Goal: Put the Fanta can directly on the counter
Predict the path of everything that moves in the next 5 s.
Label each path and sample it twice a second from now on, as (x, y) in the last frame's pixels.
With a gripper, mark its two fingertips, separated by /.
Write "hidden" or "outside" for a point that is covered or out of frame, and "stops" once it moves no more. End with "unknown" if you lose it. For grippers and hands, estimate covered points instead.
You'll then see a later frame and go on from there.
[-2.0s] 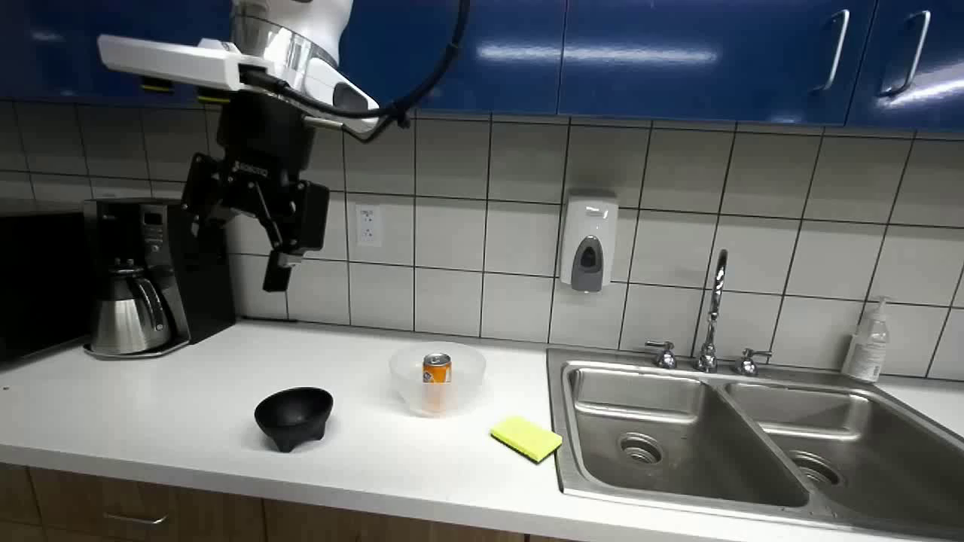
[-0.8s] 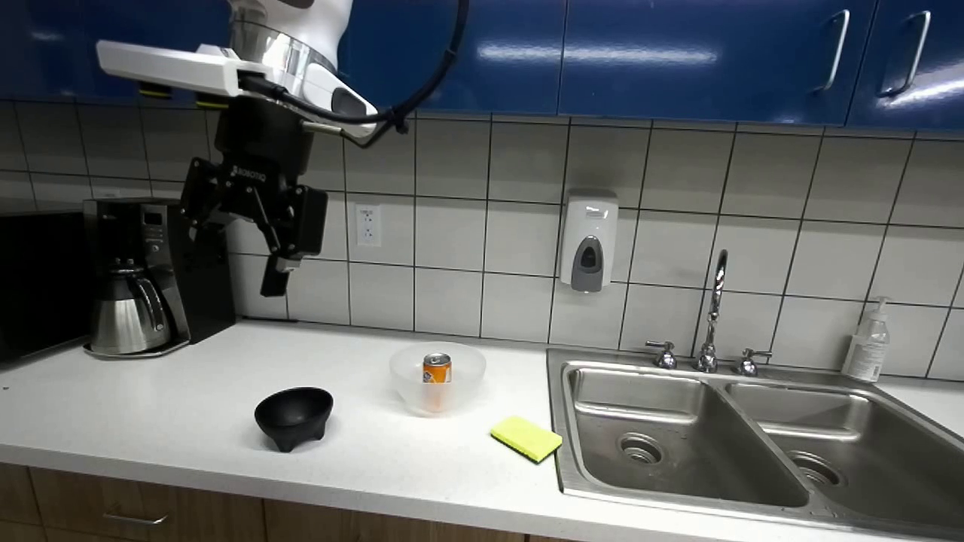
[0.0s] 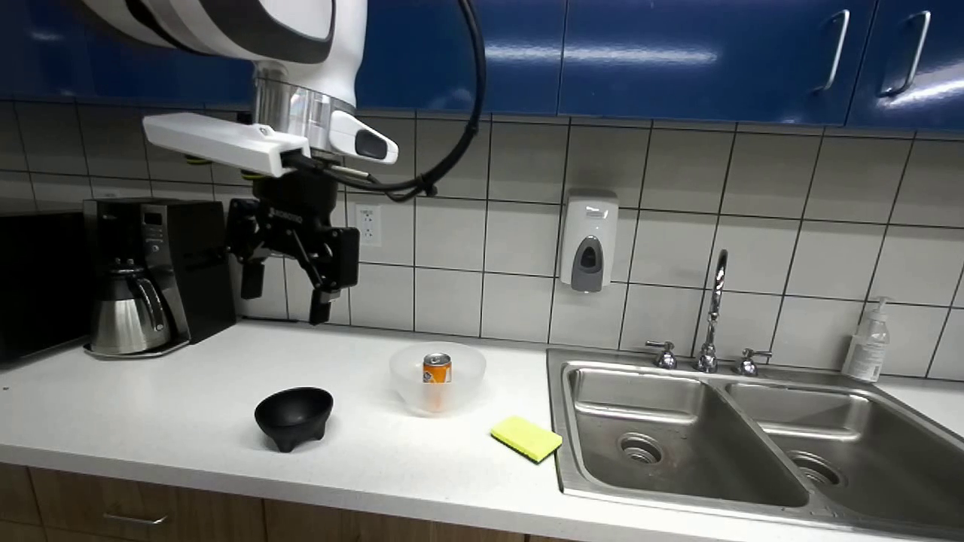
gripper: (320, 322)/(255, 300) (376, 350)/(314, 329) (413, 378)/(356, 359) (433, 383)/(380, 365) (441, 374)/(392, 359) (454, 369)/(407, 356) (458, 364)/(414, 353) (454, 372)/(412, 362) (453, 378)/(413, 368) stops

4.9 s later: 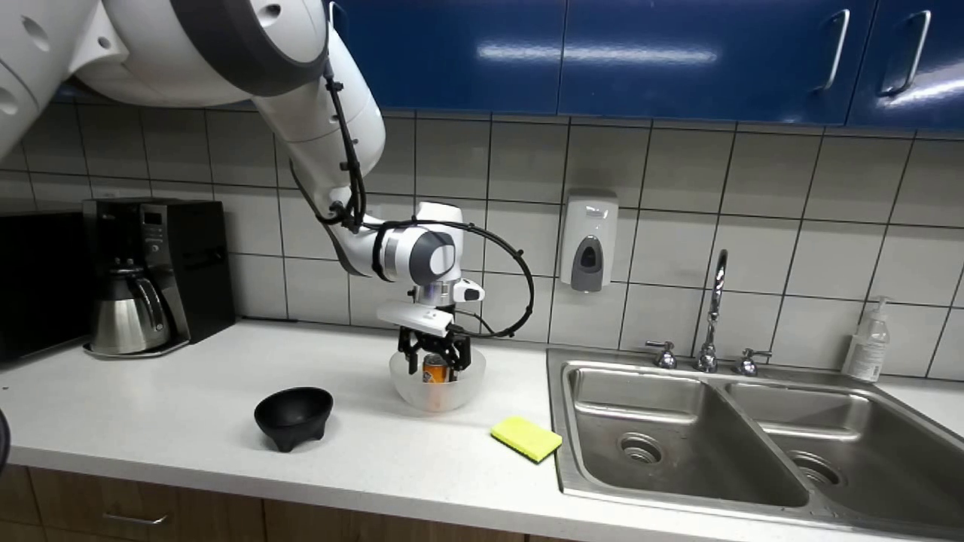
orange Fanta can: (437, 382) (436, 382) (439, 380) (442, 373) (446, 354) (447, 334) (444, 321) (436, 322) (432, 339) (433, 365) (437, 393)
gripper: (452, 385)/(414, 375) (447, 388)/(422, 381) (449, 388)/(424, 381) (455, 379)/(429, 373) (458, 357)/(433, 350) (460, 340)/(434, 333) (456, 326)/(428, 319) (448, 325)/(418, 316) (442, 346)/(411, 335) (446, 374)/(414, 361) (449, 403)/(417, 388)

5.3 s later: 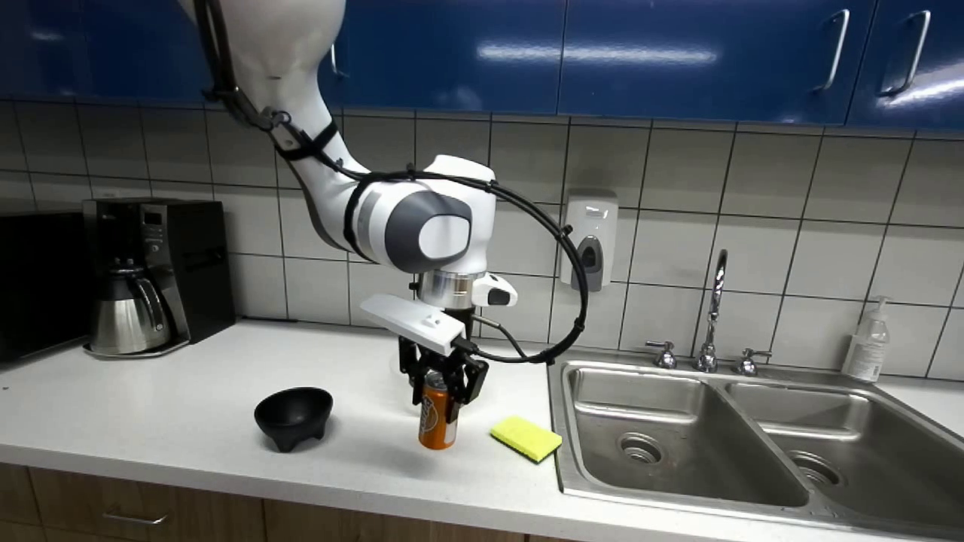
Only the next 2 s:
orange Fanta can: (438, 410) (444, 429) (448, 434) (451, 439) (455, 443)
gripper: (451, 422)/(419, 407) (456, 442)/(425, 427) (464, 448)/(433, 433) (478, 440)/(432, 419) (480, 424)/(433, 405)

